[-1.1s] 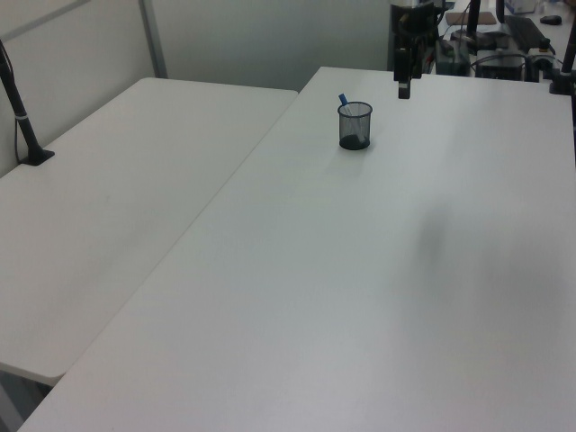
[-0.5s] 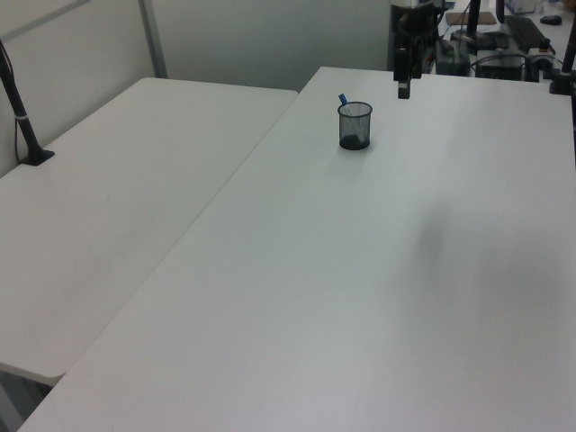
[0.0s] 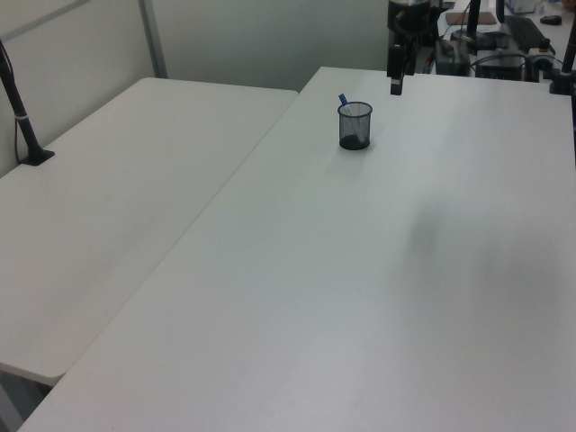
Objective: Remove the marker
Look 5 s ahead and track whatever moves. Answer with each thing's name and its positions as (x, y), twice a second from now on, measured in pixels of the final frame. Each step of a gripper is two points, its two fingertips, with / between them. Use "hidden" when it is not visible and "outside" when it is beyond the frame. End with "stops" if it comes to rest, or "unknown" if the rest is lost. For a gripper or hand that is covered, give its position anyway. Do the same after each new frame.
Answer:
blue and white marker: (352, 118) (352, 118) (352, 118) (352, 118) (352, 118) (353, 117) (351, 112) (349, 87) (358, 84) (347, 120) (346, 157)
gripper: (408, 75)/(396, 93) (397, 64)/(381, 79) (389, 58)/(370, 72) (370, 74)/(349, 85) (357, 91)/(338, 101) (345, 99)/(339, 102) (341, 95)/(336, 97) (338, 62)/(334, 64) (344, 64)/(340, 66) (327, 103)/(323, 106) (325, 140)/(322, 145)

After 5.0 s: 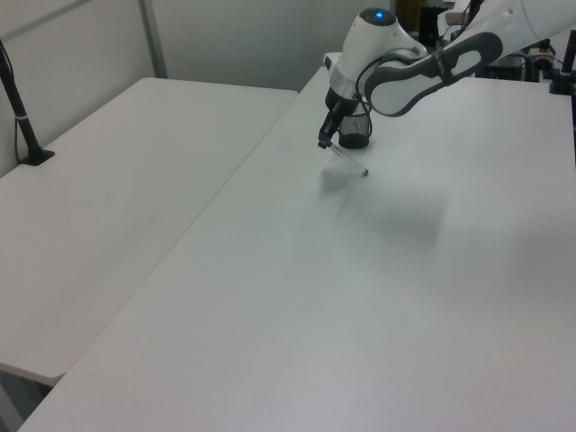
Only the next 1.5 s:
blue and white marker: (346, 158) (346, 167) stops
gripper: (325, 141)/(322, 145) (319, 138)/(309, 154) (351, 115)/(338, 137) (408, 80)/(395, 101)

